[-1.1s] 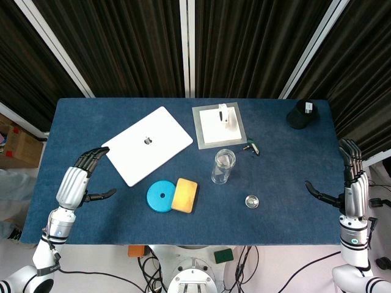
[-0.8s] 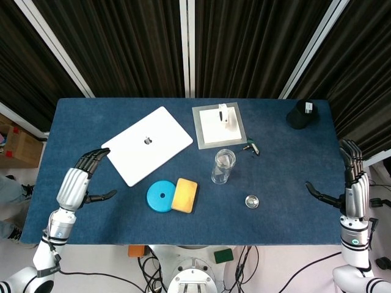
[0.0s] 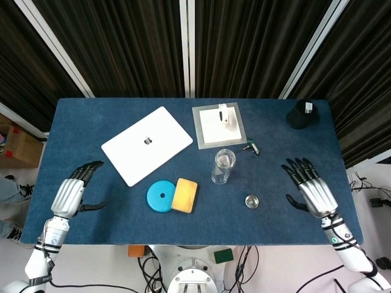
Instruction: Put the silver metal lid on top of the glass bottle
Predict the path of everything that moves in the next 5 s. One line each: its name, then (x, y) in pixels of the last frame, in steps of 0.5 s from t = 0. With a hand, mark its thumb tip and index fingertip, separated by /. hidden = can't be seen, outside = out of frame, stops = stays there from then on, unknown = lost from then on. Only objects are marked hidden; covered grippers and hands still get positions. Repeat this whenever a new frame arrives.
silver metal lid: (252, 201) (252, 201) (252, 201) (252, 201) (252, 201) (252, 201) (252, 201) (254, 199) (259, 179) (244, 157) (232, 154)
left robot hand: (107, 203)/(103, 163) (98, 206)/(91, 166) (97, 206)/(89, 166) (97, 206)/(89, 166) (97, 206)/(89, 166) (97, 206)/(90, 167) (97, 206)/(90, 167) (96, 206)/(89, 167) (96, 207)/(89, 167) stops
right robot hand: (287, 195)/(282, 165) (267, 208)/(260, 194) (258, 206)/(253, 196) (255, 204)/(252, 197) (254, 203)/(251, 197) (253, 203)/(251, 197) (253, 203)/(251, 197) (255, 200)/(253, 195) (261, 181)/(260, 176) (246, 159)/(244, 154) (233, 154)/(231, 151)

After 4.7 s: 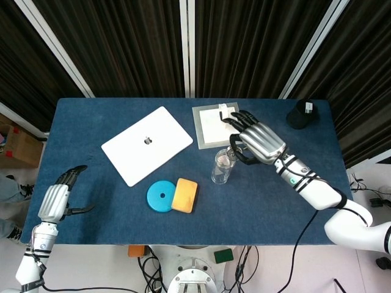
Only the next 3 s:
silver metal lid: (235, 153) (230, 155) (226, 157) stops
right robot hand: (236, 153)/(234, 150) (231, 155)/(229, 151) (228, 156)/(226, 153) (228, 157)/(226, 153) (229, 159)/(225, 153) (231, 158)/(222, 147) (256, 163)/(246, 133)

